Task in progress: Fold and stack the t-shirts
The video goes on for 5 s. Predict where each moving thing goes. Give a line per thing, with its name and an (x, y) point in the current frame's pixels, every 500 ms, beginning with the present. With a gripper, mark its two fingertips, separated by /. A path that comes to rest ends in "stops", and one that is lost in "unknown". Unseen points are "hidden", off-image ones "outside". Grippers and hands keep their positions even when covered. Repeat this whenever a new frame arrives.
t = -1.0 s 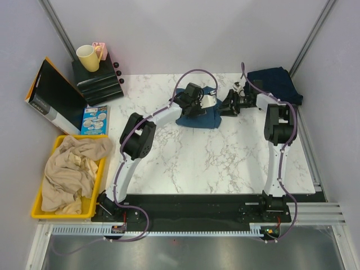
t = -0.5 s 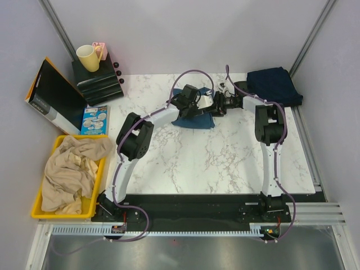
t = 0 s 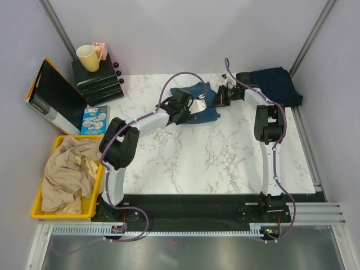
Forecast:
folded blue t-shirt: (196, 103) (213, 96) (214, 96) (214, 96) (213, 97) (225, 92) (241, 91) (255, 89) (262, 83) (269, 83) (270, 86)
robot's left gripper: (176, 101)/(181, 116) (167, 98)/(173, 114) stops
robot's right gripper: (210, 106)/(210, 106) (227, 102)/(227, 102) (226, 103)/(230, 102) (223, 102)/(225, 102) (222, 103)/(222, 103) (239, 89)/(239, 89) (257, 88)/(257, 88) (268, 84)/(268, 84) (276, 74)/(276, 74) (288, 76)/(288, 76) (290, 84)/(290, 84)

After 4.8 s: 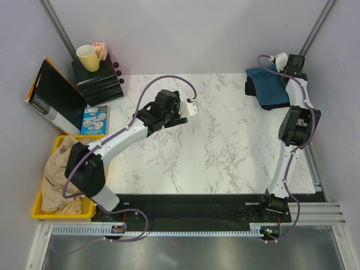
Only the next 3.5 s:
robot's left gripper: (167, 100)/(172, 116) (167, 100)/(173, 117) (167, 100)/(173, 117) (168, 100)/(173, 117) (167, 102)/(172, 119) (167, 103)/(172, 120) (166, 91)/(174, 110) (140, 99)/(156, 113)
robot's right gripper: (289, 83)/(289, 83) (290, 86)/(291, 85) (289, 94)/(297, 91) (289, 81)/(289, 81) (266, 87)/(266, 87) (262, 86)/(262, 86) (263, 76)/(279, 72) (250, 110)/(268, 103)

